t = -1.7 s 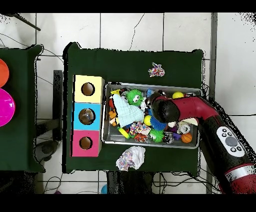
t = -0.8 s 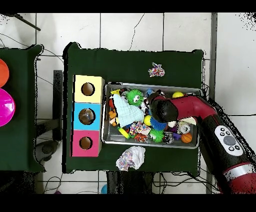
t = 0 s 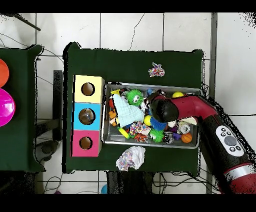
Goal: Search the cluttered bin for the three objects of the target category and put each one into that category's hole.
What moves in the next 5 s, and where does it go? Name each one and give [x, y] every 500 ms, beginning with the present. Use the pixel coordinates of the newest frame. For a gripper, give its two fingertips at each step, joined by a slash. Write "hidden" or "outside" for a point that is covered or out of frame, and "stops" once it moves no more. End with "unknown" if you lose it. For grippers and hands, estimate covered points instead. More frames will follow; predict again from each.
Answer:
gripper: [151, 94]/[151, 94] [154, 90]/[154, 90] [158, 86]/[158, 86] [158, 85]/[158, 85] [154, 85]/[157, 84] [152, 87]/[159, 82] [151, 87]/[159, 83] [151, 89]/[158, 85] [150, 90]/[157, 85] stops

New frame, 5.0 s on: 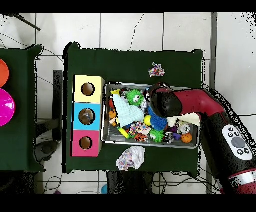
gripper: [148, 89]/[155, 85] [148, 89]/[155, 84] [148, 89]/[155, 85] [147, 92]/[154, 88] [146, 94]/[153, 90] [147, 95]/[153, 90] [147, 96]/[153, 92] [146, 96]/[152, 92] [147, 94]/[153, 90] stops

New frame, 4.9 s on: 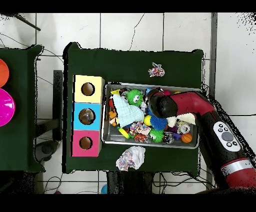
clear plastic bottle with blue label: [150, 96] [150, 96] [150, 96] [151, 94] [151, 94] [151, 94] [153, 93] [155, 93] stops
gripper: [147, 94]/[153, 90] [146, 94]/[152, 90] [146, 94]/[152, 90] [149, 90]/[150, 89] [150, 89]/[150, 89] [150, 89]/[150, 89] [152, 88]/[152, 88] [156, 84]/[156, 84] [158, 83]/[158, 83] [159, 82]/[159, 82] [161, 81]/[161, 81]

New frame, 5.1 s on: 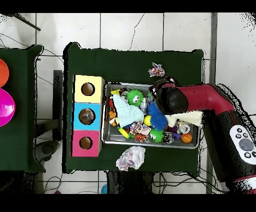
clear plastic bottle with blue label: [156, 93] hidden hidden hidden hidden hidden hidden hidden [159, 94] [162, 97] [161, 97]
gripper: [160, 81]/[160, 81] [155, 83]/[155, 83] [151, 85]/[154, 83] [150, 86]/[156, 82] [150, 86]/[157, 82] [152, 87]/[159, 83] [151, 88]/[158, 83] [151, 87]/[156, 81] [155, 87]/[160, 81] [159, 91]/[165, 85] [158, 91]/[163, 85]

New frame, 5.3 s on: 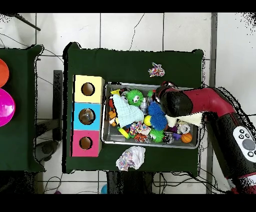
clear plastic bottle with blue label: [160, 98] hidden hidden hidden hidden hidden hidden hidden [156, 104] stops
gripper: [156, 91]/[161, 85] [156, 92]/[160, 86] [152, 96]/[157, 89] [151, 97]/[156, 91] [153, 100]/[157, 94] [152, 102]/[157, 95] [152, 102]/[156, 96] [150, 103]/[154, 97] [150, 103]/[154, 97] [150, 102]/[154, 96] [152, 102]/[156, 97]

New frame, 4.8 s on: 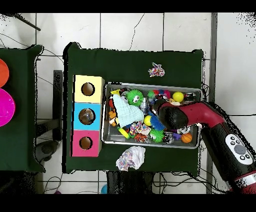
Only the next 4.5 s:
clear plastic bottle with blue label: [156, 104] [156, 104] [156, 104] [156, 104] [156, 103] [157, 102] [159, 100] [158, 98] [156, 97] [154, 97]
gripper: [151, 102]/[156, 96] [151, 102]/[156, 97] [153, 99]/[154, 98] [153, 99]/[154, 98] [153, 99]/[154, 98] [156, 97]/[156, 97] [159, 94]/[159, 94] [158, 92]/[158, 92] [155, 90]/[155, 90] [154, 90]/[154, 90]

